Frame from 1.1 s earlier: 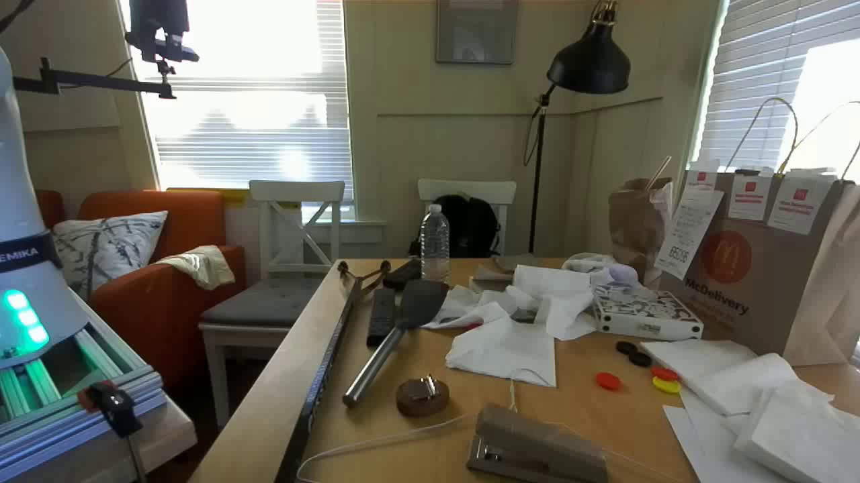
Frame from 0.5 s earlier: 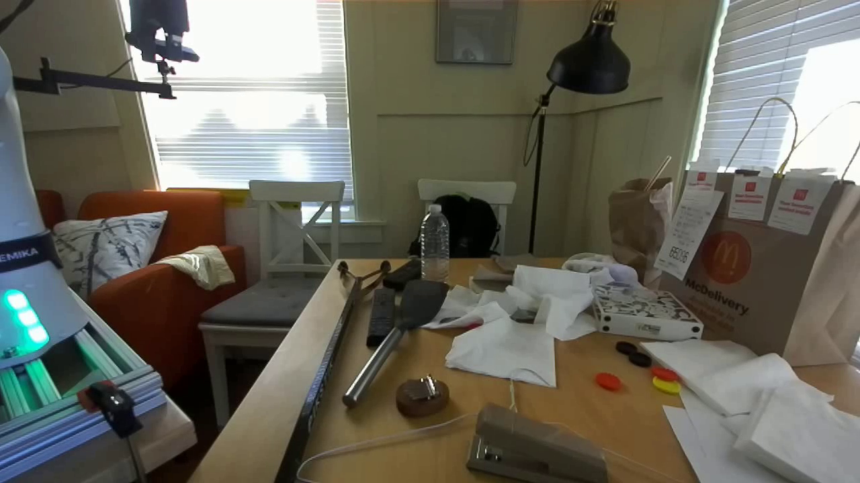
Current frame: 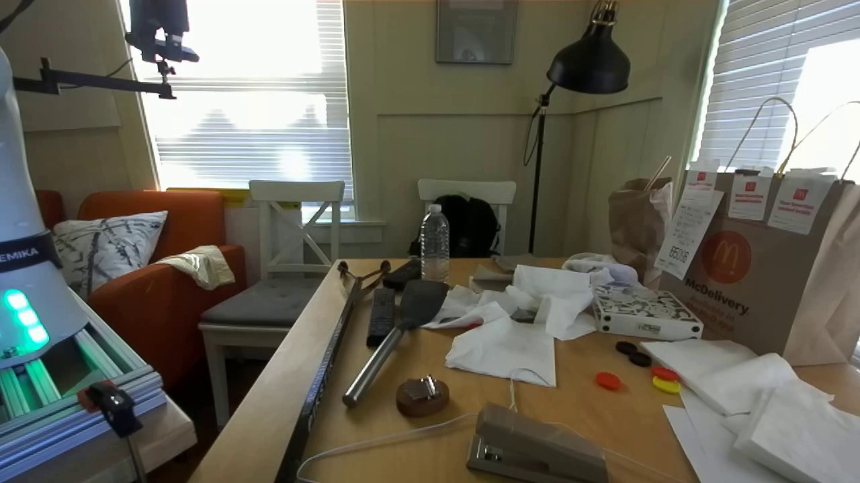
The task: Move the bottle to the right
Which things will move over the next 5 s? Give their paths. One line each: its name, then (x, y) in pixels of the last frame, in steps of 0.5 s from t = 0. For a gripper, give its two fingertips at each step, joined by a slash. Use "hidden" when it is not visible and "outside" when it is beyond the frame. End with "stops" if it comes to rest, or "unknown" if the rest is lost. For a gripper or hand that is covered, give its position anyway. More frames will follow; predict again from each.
gripper: (173, 62)/(149, 62) (204, 68)/(185, 69) (271, 94)/(254, 94) (330, 123)/(314, 124) (376, 143)/(363, 143) (386, 152)/(374, 151) (409, 175)/(398, 172) (426, 194)/(418, 190) (434, 206)/(427, 201) (435, 213)/(431, 210) (437, 209)/(435, 207)

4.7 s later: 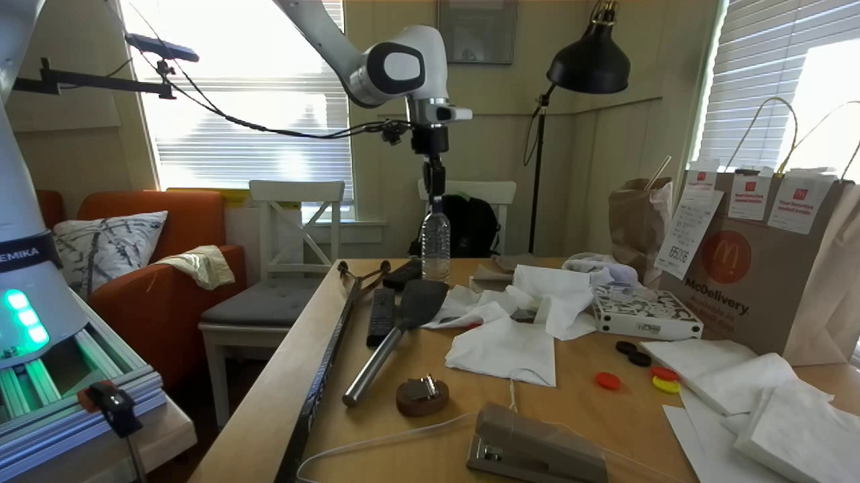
clear plastic water bottle: (435, 247) (437, 225) (458, 199) (441, 231) (401, 260) (386, 286) (401, 352) (417, 421) (406, 453) (397, 463) (395, 464)
gripper: (436, 212)/(433, 210) (438, 188)/(436, 187) (460, 144)/(460, 145) (457, 142)/(468, 144) (392, 175)/(411, 176) (392, 185)/(412, 186) (371, 257)/(408, 251) (399, 317)/(439, 306) (388, 372)/(426, 361) (361, 359)/(441, 336) (300, 161)/(404, 172)

